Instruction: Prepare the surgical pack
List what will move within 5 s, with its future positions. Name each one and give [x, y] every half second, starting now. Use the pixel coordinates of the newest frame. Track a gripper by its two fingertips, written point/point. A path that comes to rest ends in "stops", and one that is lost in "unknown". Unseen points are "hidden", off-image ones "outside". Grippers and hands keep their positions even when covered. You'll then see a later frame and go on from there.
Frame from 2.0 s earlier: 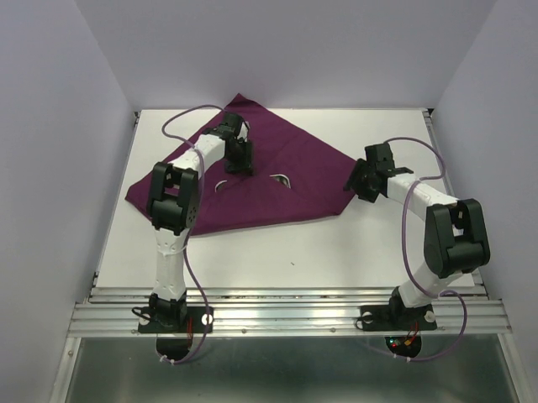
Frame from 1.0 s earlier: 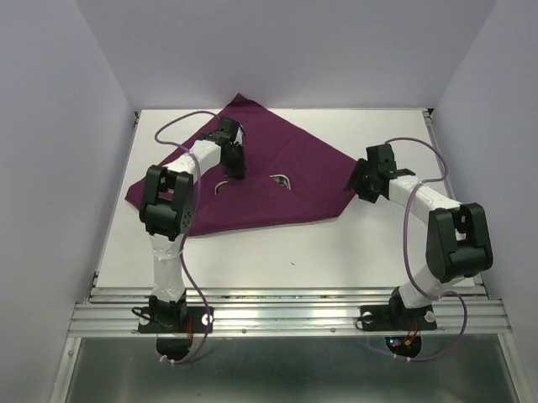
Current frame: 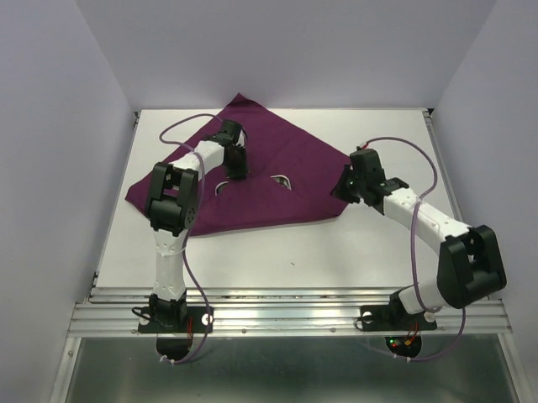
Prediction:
metal instrument tray: [255, 201] [255, 201] [255, 201] [255, 201] [255, 201] [258, 201] [267, 203] [275, 207] stops
left gripper: [238, 179]/[246, 178] [238, 179]/[246, 178] [238, 179]/[246, 178] [238, 179]/[246, 178] [238, 179]/[246, 178] [241, 179]/[249, 178] [249, 180]/[257, 179] [261, 183]/[270, 182] [265, 184]/[274, 183] [263, 183]/[272, 182] [259, 182]/[269, 181]
right gripper: [331, 194]/[341, 201] [310, 210]/[318, 215] [317, 197]/[325, 203] [324, 210]/[332, 217] [346, 188]/[363, 199] [347, 174]/[358, 183] [351, 162]/[357, 168] [313, 160]/[319, 165] [289, 167]/[295, 172] [284, 174]/[290, 179] [281, 180]/[288, 185]

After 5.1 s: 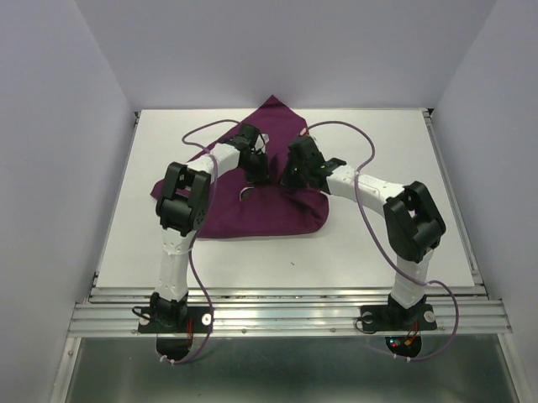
left gripper: [259, 182]/[268, 181] [249, 177]/[258, 175] [247, 173]/[256, 170] [244, 169]/[255, 166] [243, 170]/[255, 166] [242, 170]/[254, 167] [235, 177]/[249, 173] [230, 183]/[244, 179] [237, 186]/[244, 184] stops
right gripper: [281, 181]/[288, 186] [277, 177]/[292, 182] [301, 188]/[315, 196] [323, 198]/[335, 207] [320, 199]/[325, 204] [309, 209]/[320, 215] [310, 210]/[320, 218] [311, 212]/[320, 220] [313, 212]/[322, 220] [318, 209]/[324, 215] [318, 219]/[324, 224]

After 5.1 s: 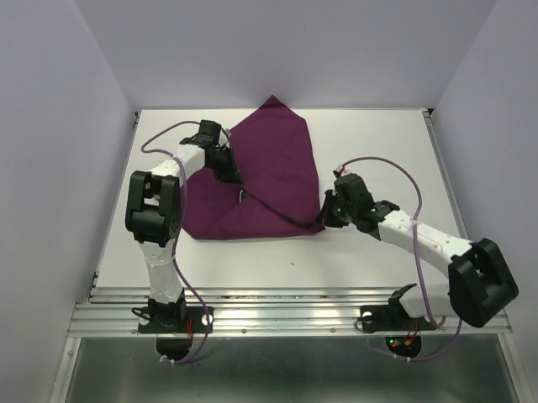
left gripper: [237, 183]/[243, 182] [237, 183]/[243, 182] [236, 184]/[242, 183] [236, 184]/[242, 183] [235, 184]/[241, 183] [236, 182]/[242, 182] [231, 179]/[240, 177] [215, 175]/[230, 170] [200, 176]/[215, 170] [187, 190]/[202, 183] [179, 199]/[196, 190]
right gripper: [318, 221]/[324, 226] [318, 227]/[325, 231] [320, 222]/[326, 228] [322, 211]/[327, 217] [317, 211]/[323, 218] [313, 220]/[320, 225] [311, 218]/[319, 223] [307, 203]/[315, 209] [304, 198]/[312, 204] [299, 201]/[306, 205] [297, 213]/[307, 220]

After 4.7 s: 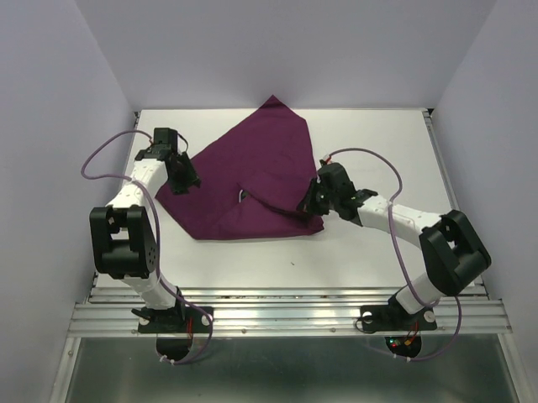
purple drape cloth: [253, 181] [253, 181] [253, 181] [253, 181] [253, 181] [256, 178] [267, 175] [276, 174] [282, 173] [288, 172] [288, 172]
left gripper: [185, 193]/[200, 186] [175, 205]/[192, 193] [166, 211]/[185, 198] [158, 211]/[175, 199] [158, 204]/[168, 196] [175, 176]/[182, 170] [222, 158]/[228, 153] [271, 161]/[277, 157] [299, 170]/[306, 166] [304, 180]/[319, 174] [246, 178]/[261, 173]
right gripper: [298, 208]/[306, 212] [296, 218]/[309, 227] [293, 222]/[310, 234] [291, 221]/[309, 234] [292, 221]/[310, 234] [302, 212]/[316, 225] [308, 215]/[319, 227] [311, 223]/[321, 233] [314, 224]/[323, 234] [316, 225]/[325, 236] [318, 220]/[328, 231]

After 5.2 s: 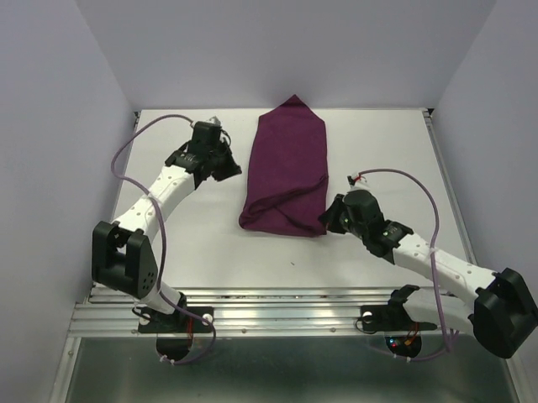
purple drape cloth: [288, 172] [288, 172] [287, 172] [286, 173] [286, 174] [287, 174] [287, 174] [284, 177] [274, 187] [247, 215] [235, 227]
left gripper: [227, 177]/[241, 172] [238, 219]/[248, 215] [248, 226]/[256, 222] [252, 235]/[261, 231] [254, 234]/[262, 231] [257, 210]/[265, 207] [260, 185]/[268, 183] [257, 177]/[265, 175] [242, 203]/[250, 201] [245, 239]/[254, 237] [232, 227]/[242, 225]
right gripper: [319, 218]/[329, 230] [318, 218]/[329, 230] [309, 197]/[316, 206] [301, 194]/[308, 200] [306, 201]/[313, 206] [320, 213]/[327, 218] [333, 225]/[341, 230] [339, 236]/[347, 241] [330, 245]/[338, 250] [315, 227]/[323, 232] [317, 216]/[325, 220]

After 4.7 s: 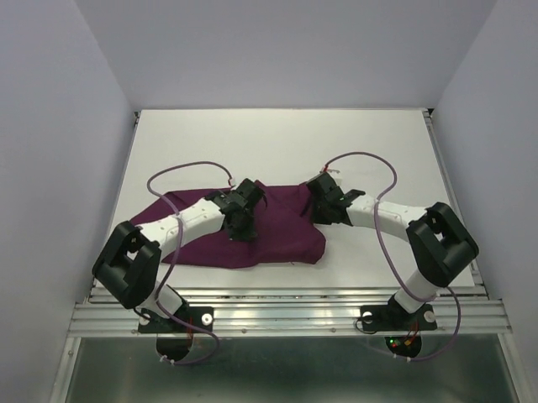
purple drape cloth: [235, 227] [235, 227] [258, 225] [280, 222] [280, 222] [280, 222] [280, 222] [287, 221] [295, 219] [301, 217] [305, 215]
left gripper: [244, 241]/[253, 239] [222, 215]/[232, 212] [266, 222]/[276, 221] [257, 200]/[268, 198] [190, 231]/[212, 216] [179, 250]/[202, 227] [184, 252]/[202, 232] [203, 231]/[216, 216] [222, 209]/[231, 200] [255, 195]/[262, 190] [311, 193]/[318, 187]
right gripper: [311, 219]/[319, 224] [323, 212]/[330, 217] [330, 212]/[338, 217] [340, 212]/[348, 217] [338, 213]/[346, 218] [337, 214]/[345, 219] [337, 215]/[345, 220] [346, 218]/[354, 223] [355, 220]/[363, 226] [354, 221]/[362, 228] [338, 221]/[345, 228]

